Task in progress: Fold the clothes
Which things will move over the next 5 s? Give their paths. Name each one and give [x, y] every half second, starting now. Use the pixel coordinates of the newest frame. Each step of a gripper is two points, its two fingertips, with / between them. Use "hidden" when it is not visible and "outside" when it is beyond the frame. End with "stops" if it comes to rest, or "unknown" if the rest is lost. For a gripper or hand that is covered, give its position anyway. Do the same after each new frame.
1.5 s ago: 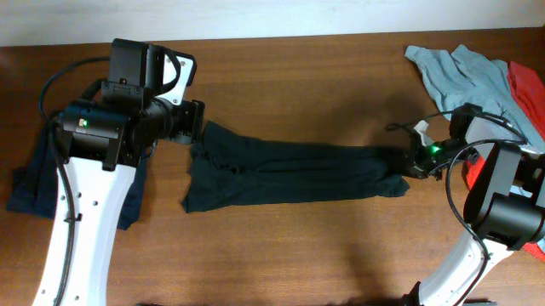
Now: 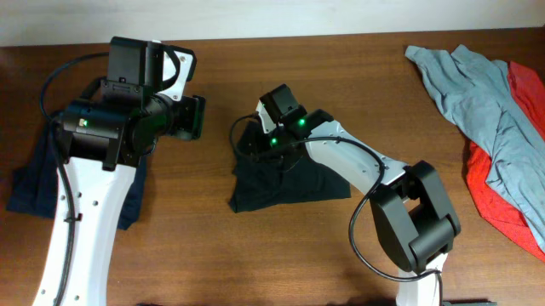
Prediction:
robot's left gripper: [165, 102]/[199, 110] [164, 102]/[200, 111] [164, 102]/[200, 111] [167, 104]/[205, 113] [205, 139]/[234, 145] [244, 151]/[265, 158] [246, 148]/[265, 154] [257, 150]/[263, 152] [254, 154]/[254, 154] [245, 153]/[245, 153] [245, 154]/[245, 154]
robot's right gripper: [246, 154]/[260, 153] [291, 151]/[295, 151] [237, 189]/[237, 189] [290, 155]/[290, 155] [320, 162]/[330, 163] [330, 171]/[330, 171] [334, 171]/[334, 171] [334, 170]/[334, 170] [338, 169]/[338, 169] [338, 175]/[338, 175] [330, 166]/[331, 166]

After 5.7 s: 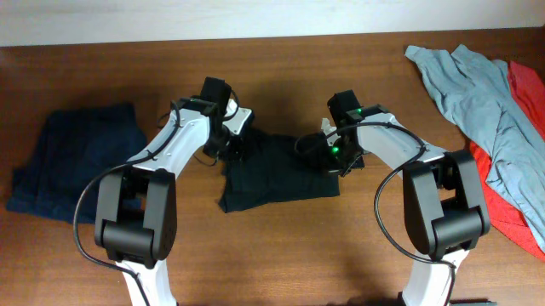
robot's left gripper: [244, 157]/[244, 157] [226, 157]/[226, 157] [208, 158]/[217, 157] [233, 180]/[242, 181] [242, 184]/[242, 184] [215, 185]/[215, 185] [207, 181]/[210, 180] [232, 151]/[241, 154] [244, 152]/[249, 154] [232, 154]/[235, 155] [217, 122]/[232, 126]
robot's right gripper: [328, 173]/[328, 173] [327, 174]/[328, 174] [328, 174]/[328, 174] [328, 174]/[329, 174] [329, 174]/[329, 174] [329, 174]/[329, 174] [328, 175]/[330, 175] [331, 175]/[335, 175] [315, 158]/[315, 158] [331, 179]/[332, 179] [333, 162]/[345, 165]

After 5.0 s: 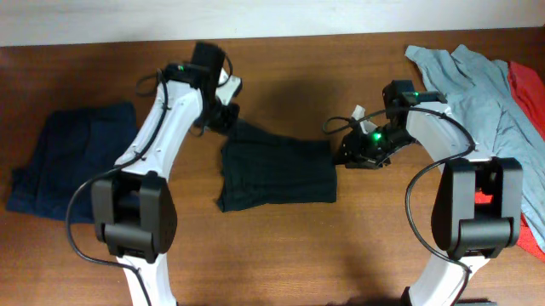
black garment: [274, 169] [274, 169] [269, 170] [281, 167] [293, 164] [302, 162] [295, 163] [295, 163] [288, 166] [283, 168] [282, 168]
robot's left gripper: [217, 122]/[232, 126] [201, 86]/[219, 91] [154, 83]/[179, 87] [149, 83]/[175, 88] [149, 83]/[175, 88] [150, 83]/[176, 88] [151, 84]/[176, 88] [151, 84]/[177, 88] [154, 85]/[187, 91] [193, 88]/[230, 99] [236, 134]/[262, 144]
robot's right gripper: [333, 162]/[345, 165] [332, 160]/[346, 164] [313, 165]/[316, 166] [376, 166]/[377, 166] [331, 141]/[331, 141] [294, 151]/[294, 151] [270, 154]/[277, 155] [285, 138]/[286, 139] [269, 172]/[269, 172] [299, 169]/[309, 169] [314, 171]/[325, 171]

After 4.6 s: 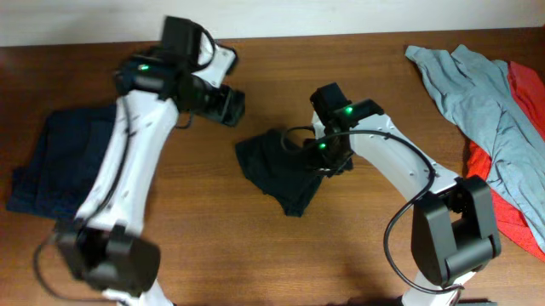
black garment: [282, 168] [282, 168] [284, 170] [233, 153] [182, 137] [147, 137] [116, 141] [114, 142] [114, 142] hidden hidden
robot's left gripper: [207, 98]/[243, 111] [240, 139]/[266, 147] [261, 154]/[277, 159] [257, 159]/[258, 159] [184, 127]/[185, 127] [100, 128]/[101, 128] [83, 150]/[85, 149] [42, 155]/[85, 133] [122, 88]/[168, 98] [161, 119]/[211, 152] [162, 119]/[213, 152]
robot's right gripper: [308, 171]/[319, 171] [314, 171]/[325, 171] [313, 168]/[324, 168] [317, 171]/[329, 172] [319, 171]/[330, 171] [319, 170]/[331, 170] [320, 172]/[332, 173] [321, 173]/[332, 173] [335, 151]/[353, 150] [431, 182]/[491, 179] [451, 206]/[513, 204]

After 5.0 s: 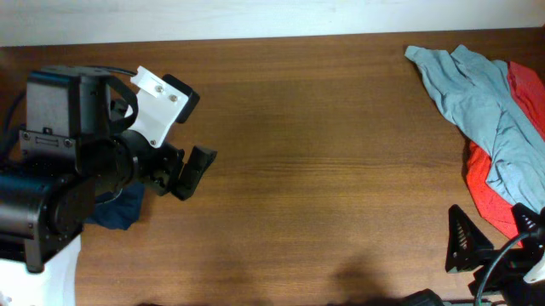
robot's left gripper: [162, 119]/[213, 152] [162, 119]/[213, 152] [162, 119]/[212, 152] [162, 119]/[212, 152] [162, 119]/[212, 152] [158, 124]/[209, 156] [134, 131]/[191, 156] [144, 194]/[194, 209] [154, 197]/[201, 210] [160, 203]/[204, 215] [160, 203]/[204, 215]
robot's right gripper: [451, 206]/[513, 204] [452, 208]/[516, 211] [405, 208]/[451, 218] [389, 218]/[432, 225] [387, 223]/[429, 230] stops

